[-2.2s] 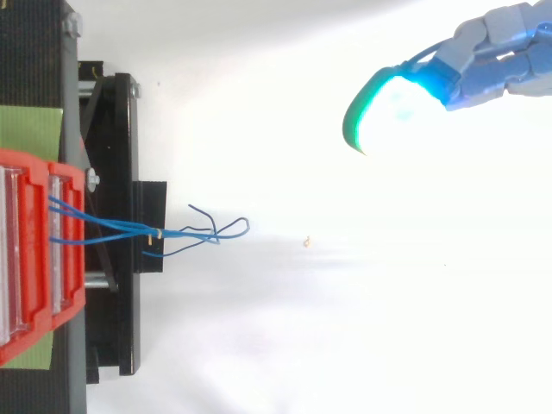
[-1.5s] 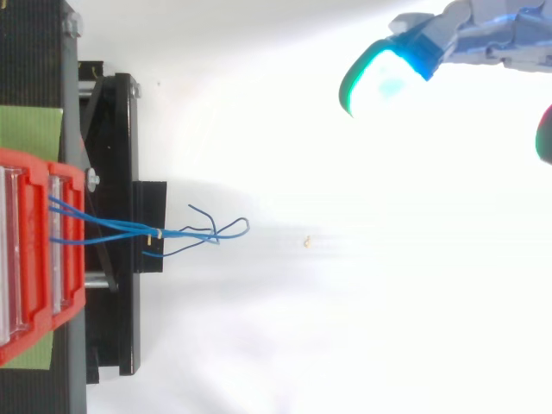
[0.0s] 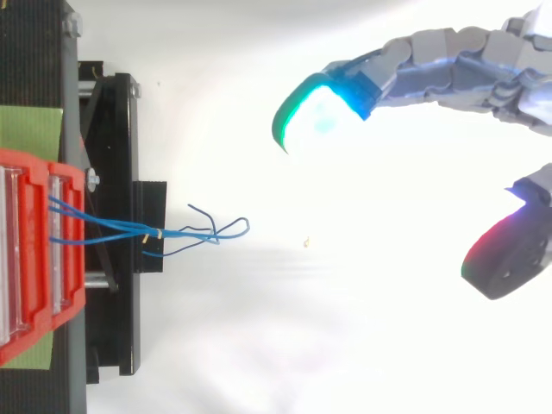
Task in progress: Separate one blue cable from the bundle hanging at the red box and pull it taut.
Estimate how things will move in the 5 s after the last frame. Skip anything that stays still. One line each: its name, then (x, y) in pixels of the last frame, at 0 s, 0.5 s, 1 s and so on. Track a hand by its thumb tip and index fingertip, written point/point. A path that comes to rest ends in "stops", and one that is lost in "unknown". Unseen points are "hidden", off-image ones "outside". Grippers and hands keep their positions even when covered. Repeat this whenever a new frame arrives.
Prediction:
blue cable: (168, 233) (168, 233) (168, 233) (168, 233) (168, 233) (169, 233) (171, 235) (175, 228) (182, 209) (191, 203) (196, 201)
blue cable: (142, 231) (142, 231) (142, 231) (142, 231) (142, 231) (143, 231) (145, 232) (148, 229) (153, 214) (156, 210) (159, 208)
blue cable: (152, 232) (152, 232) (152, 232) (152, 232) (152, 232) (152, 232) (153, 233) (155, 231) (159, 219) (161, 215) (164, 215)
five-fingered robot hand: (464, 276)/(289, 144) (355, 279)/(216, 164) (300, 290)/(184, 191) (237, 293)/(151, 223) (211, 292)/(136, 238) (209, 296)/(142, 250) (206, 294)/(154, 262) (206, 283)/(167, 263) (208, 255)/(176, 244) (202, 252)/(179, 242) (208, 243)/(187, 240)

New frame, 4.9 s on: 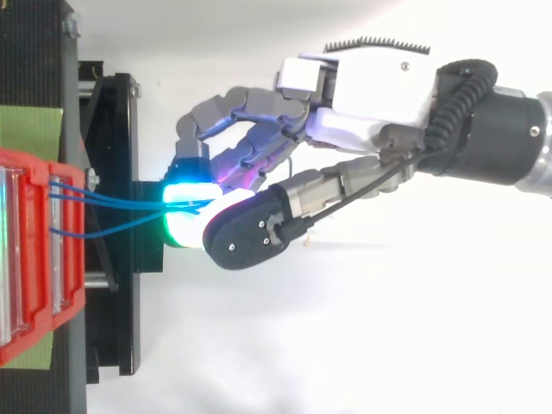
blue cable: (195, 202) (202, 200) (203, 199) (204, 198) (205, 198) (205, 199) (206, 201) (207, 204) (207, 206) (207, 203) (209, 202)
blue cable: (159, 208) (162, 208) (163, 219) (164, 228) (164, 228) (164, 227) (158, 229) (152, 230) (149, 232) (145, 241) (147, 238)
blue cable: (164, 215) (166, 217) (167, 218) (167, 219) (168, 223) (168, 228) (166, 231) (165, 235) (164, 239) (159, 265) (160, 265)
five-fingered robot hand: (208, 244)/(185, 241) (210, 238)/(195, 239) (213, 235)/(197, 237) (216, 231)/(200, 236) (214, 226)/(201, 236) (212, 222)/(203, 236) (210, 226)/(203, 238) (209, 230)/(204, 241) (210, 238)/(203, 241) (223, 273)/(204, 242) (204, 216)/(206, 241)

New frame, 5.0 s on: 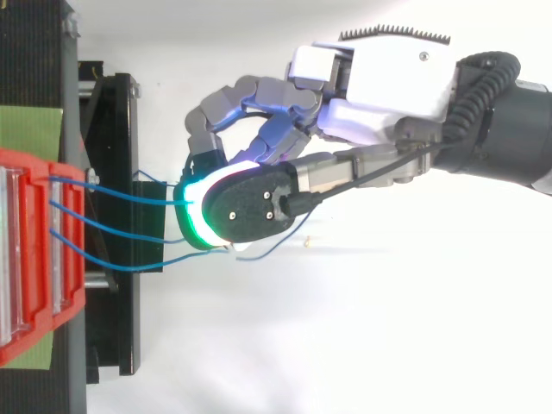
blue cable: (209, 202) (210, 203) (211, 204) (214, 196) (216, 180) (216, 178) (217, 176) (217, 180) (214, 205) (213, 206) (212, 210)
five-fingered robot hand: (204, 216)/(206, 241) (207, 224)/(207, 239) (210, 229)/(208, 235) (211, 219)/(212, 227) (212, 193)/(212, 210) (211, 191)/(205, 205) (211, 189)/(198, 201) (211, 194)/(192, 198) (213, 223)/(191, 206) (209, 217)/(189, 207) (203, 218)/(185, 215)

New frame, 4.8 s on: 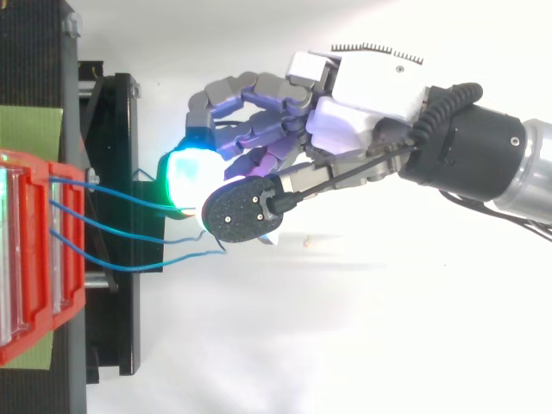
blue cable: (212, 208) (212, 213) (212, 220) (218, 212) (226, 186) (228, 185) (227, 180) (227, 185) (227, 188) (228, 180) (228, 179)
five-fingered robot hand: (204, 216)/(185, 210) (202, 221)/(185, 223) (204, 228)/(188, 235) (220, 225)/(203, 229) (227, 193)/(211, 202) (232, 190)/(216, 198) (226, 188)/(215, 194) (225, 193)/(221, 199) (232, 180)/(229, 205) (236, 208)/(234, 209) (232, 188)/(234, 210)

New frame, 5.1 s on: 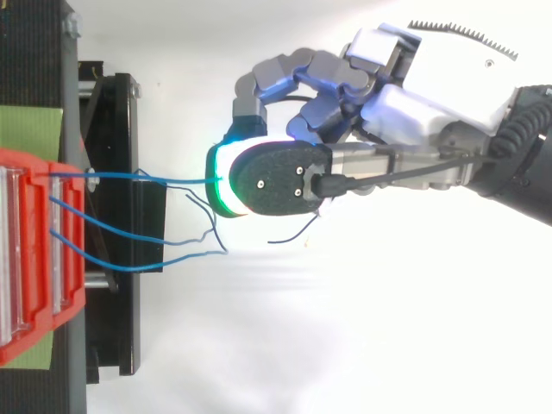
five-fingered robot hand: (231, 180)/(234, 210) (223, 176)/(239, 211) (222, 181)/(237, 211) (223, 173)/(229, 200) (223, 171)/(228, 198) (220, 172)/(228, 199) stops

